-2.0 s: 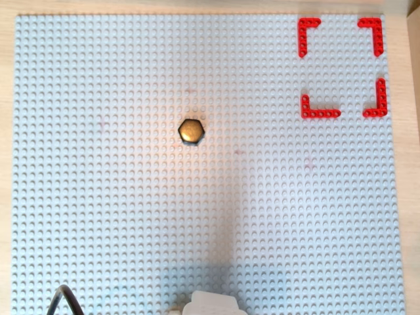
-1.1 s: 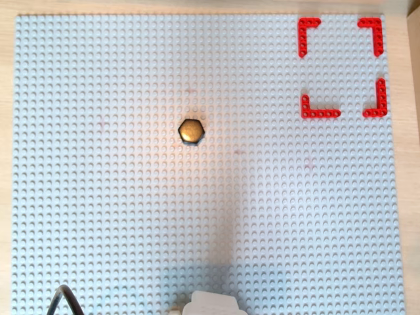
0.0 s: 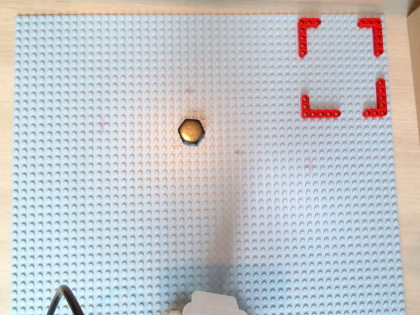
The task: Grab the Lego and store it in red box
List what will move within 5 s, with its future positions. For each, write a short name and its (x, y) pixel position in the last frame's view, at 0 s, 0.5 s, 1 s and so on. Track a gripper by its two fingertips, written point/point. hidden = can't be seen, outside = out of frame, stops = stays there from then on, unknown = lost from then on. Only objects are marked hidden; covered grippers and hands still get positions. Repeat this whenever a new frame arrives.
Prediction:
white robot gripper: outside outside (143, 167)/(167, 157) (140, 158)/(171, 146) (136, 142)/(178, 127) (151, 132)/(195, 118) (174, 129)/(214, 118) (174, 136)/(212, 128) (176, 135)/(207, 129) (191, 129)/(216, 127) (252, 106)/(276, 110)

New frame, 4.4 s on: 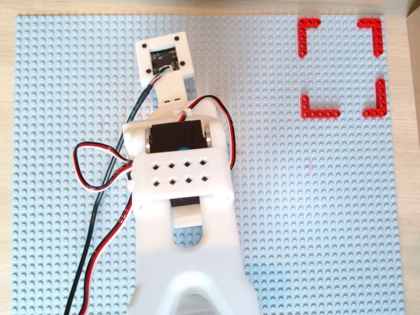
white robot gripper: (178, 134)/(203, 130) (240, 110)/(264, 114) (301, 87)/(325, 97) (334, 71)/(358, 85) (325, 66)/(351, 81) (323, 62)/(351, 77) (349, 62)/(379, 80) outside outside outside outside

